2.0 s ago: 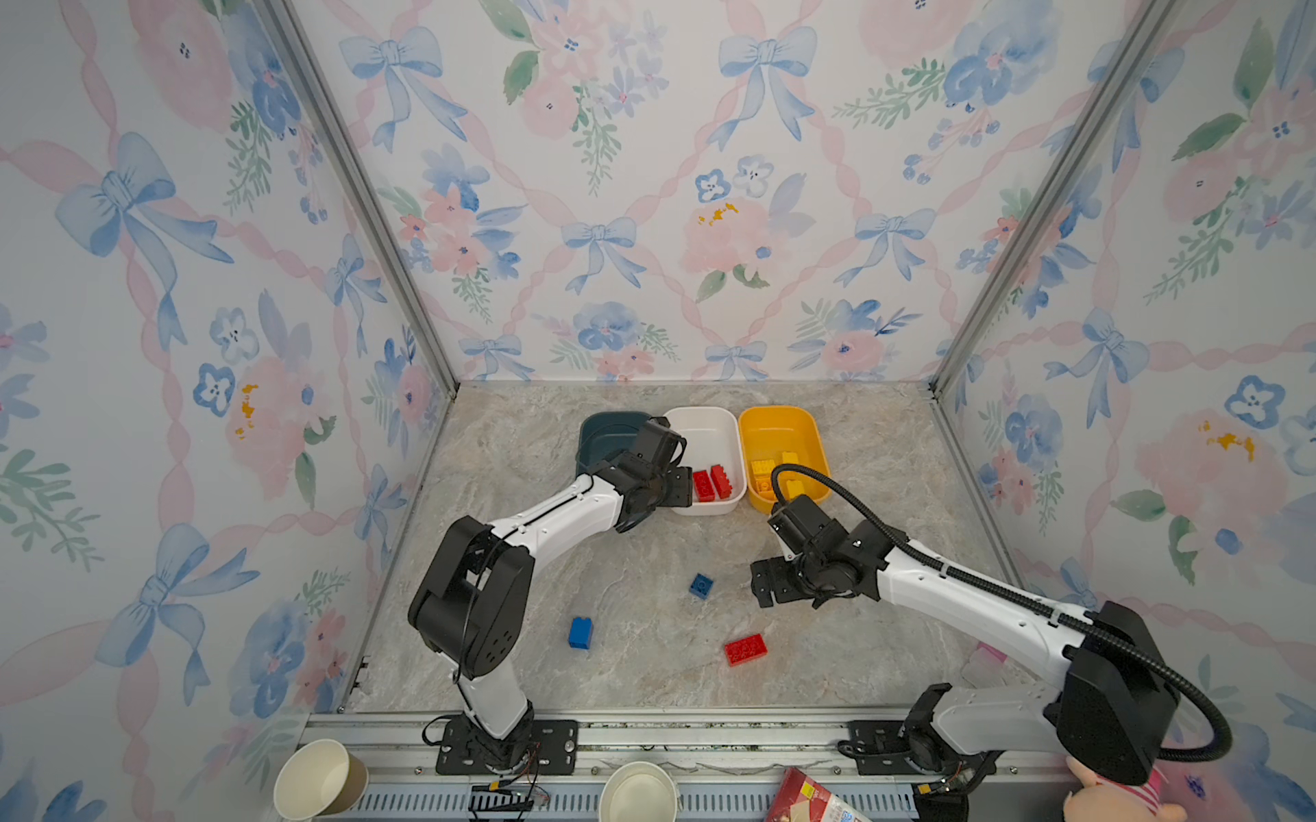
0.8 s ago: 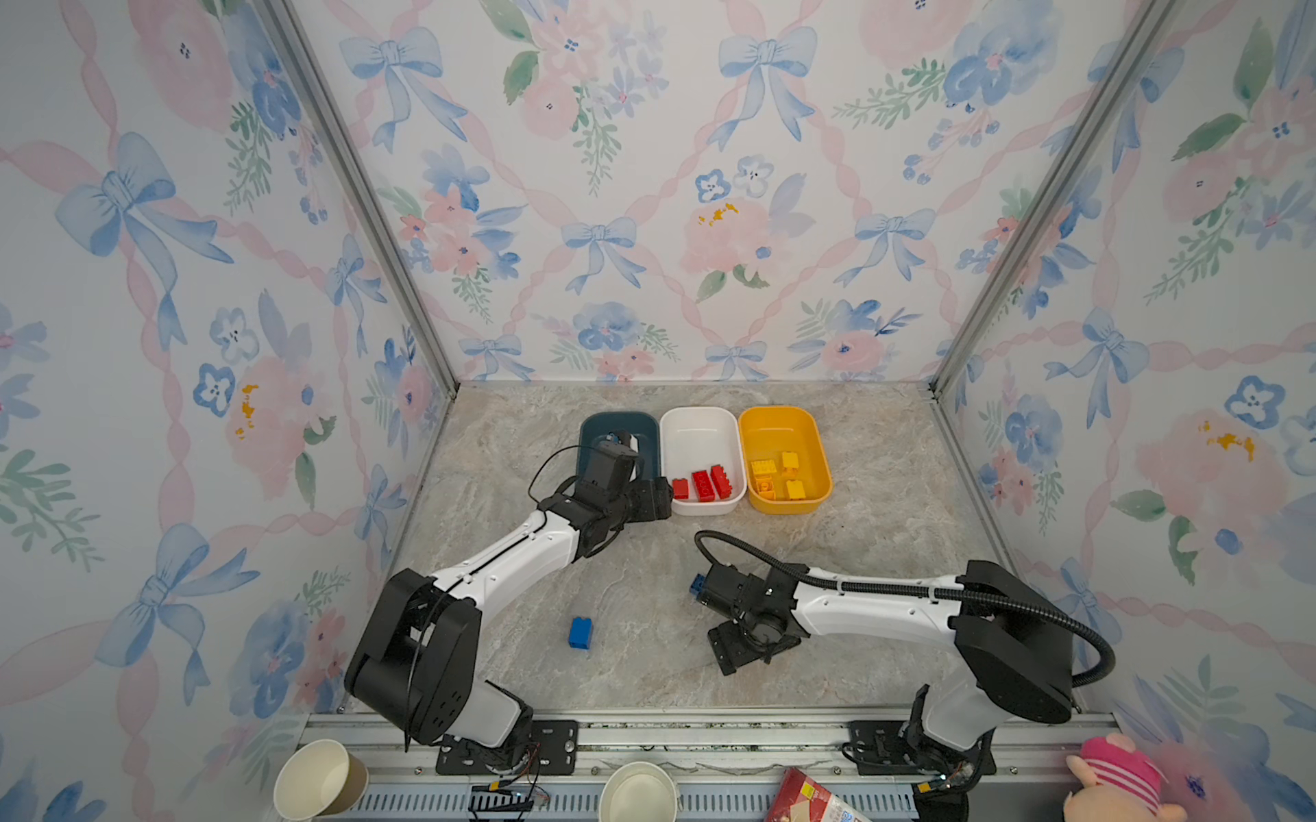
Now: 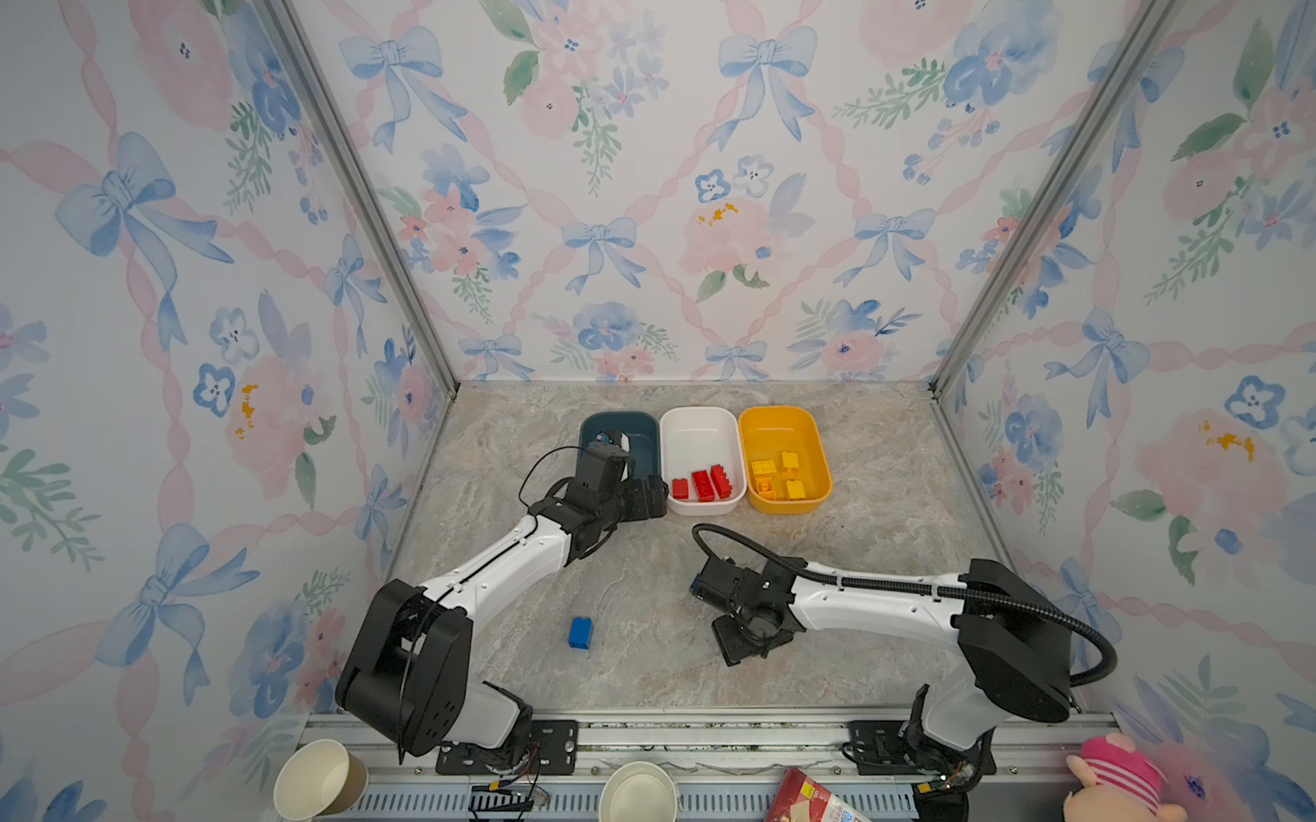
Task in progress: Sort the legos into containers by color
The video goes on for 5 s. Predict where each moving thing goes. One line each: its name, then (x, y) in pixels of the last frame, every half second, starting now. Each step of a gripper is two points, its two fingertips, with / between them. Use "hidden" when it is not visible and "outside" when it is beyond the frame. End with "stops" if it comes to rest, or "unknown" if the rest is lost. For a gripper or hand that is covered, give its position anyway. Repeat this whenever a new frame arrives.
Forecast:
robot's left gripper: (622, 495)/(666, 489) (615, 500)/(660, 494) (611, 507)/(657, 499) (605, 514)/(651, 505) (600, 530)/(646, 522) (598, 535)/(643, 528) (600, 537)/(645, 531) (592, 558)/(639, 550) (577, 592)/(621, 580) (568, 618)/(610, 607) (571, 633)/(606, 623)
robot's right gripper: (726, 651)/(760, 637) (722, 604)/(755, 592) (712, 531)/(745, 523) (693, 477)/(724, 472) (680, 455)/(709, 451) (667, 454)/(704, 449) (672, 457)/(712, 451) (690, 461)/(735, 455) (700, 507)/(745, 499) (703, 515)/(748, 508) (704, 526)/(749, 519)

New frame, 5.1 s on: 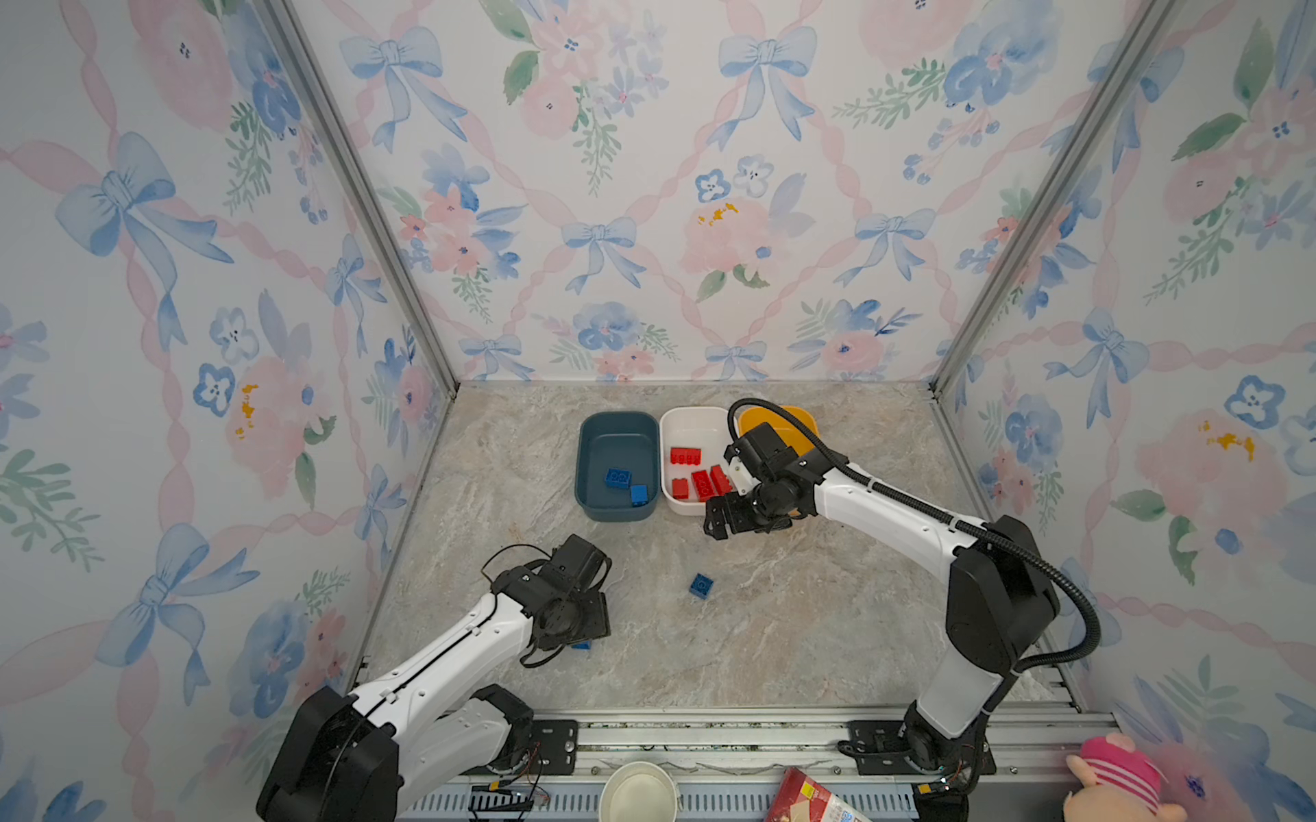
blue lego brick: (580, 633) (580, 633) hidden hidden hidden hidden hidden (646, 485) (646, 485) hidden (646, 485)
robot's left gripper: (570, 634)/(605, 625) (575, 637)/(602, 630) (581, 640)/(598, 635) (588, 622)/(603, 618) (614, 549)/(629, 546) (630, 497)/(644, 495) (634, 479)/(647, 477) (630, 474)/(656, 472) (631, 479)/(660, 477) (655, 522)/(688, 525) (680, 561)/(713, 569)
robot's right gripper: (706, 530)/(750, 523) (710, 534)/(755, 527) (714, 538)/(759, 531) (721, 541)/(767, 535) (735, 540)/(781, 536) (750, 540)/(798, 538) (761, 538)/(809, 537) (766, 539)/(815, 538) (767, 539)/(817, 540) (773, 549)/(823, 550) (782, 557)/(832, 560)

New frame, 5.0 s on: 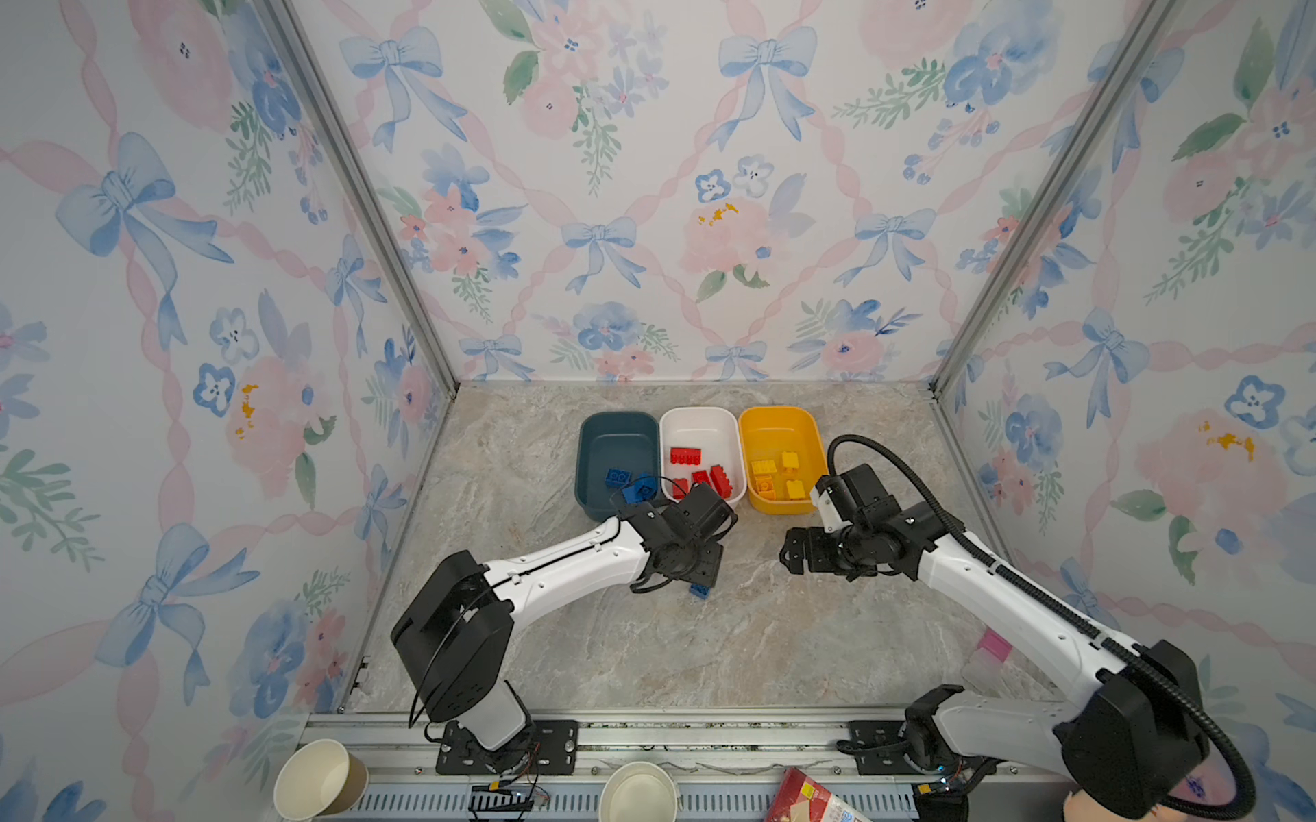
small square blue lego brick: (701, 586) (701, 586) hidden hidden hidden hidden hidden hidden hidden hidden (598, 497)
robot's left gripper: (680, 561)/(713, 569) (695, 574)/(728, 585) (691, 581)/(719, 592) (695, 582)/(711, 589) (687, 550)/(703, 553) (635, 478)/(650, 478) (607, 475)/(623, 475) (595, 482)/(627, 482) (575, 477)/(618, 474) (545, 494)/(593, 490) (525, 501)/(573, 499)
robot's right gripper: (782, 557)/(832, 560) (790, 558)/(839, 562) (795, 560)/(845, 565) (800, 559)/(850, 565) (803, 559)/(854, 565) (803, 560)/(853, 566) (803, 559)/(853, 565) (802, 551)/(853, 557) (813, 511)/(863, 516) (836, 481)/(885, 482) (841, 495)/(889, 495)

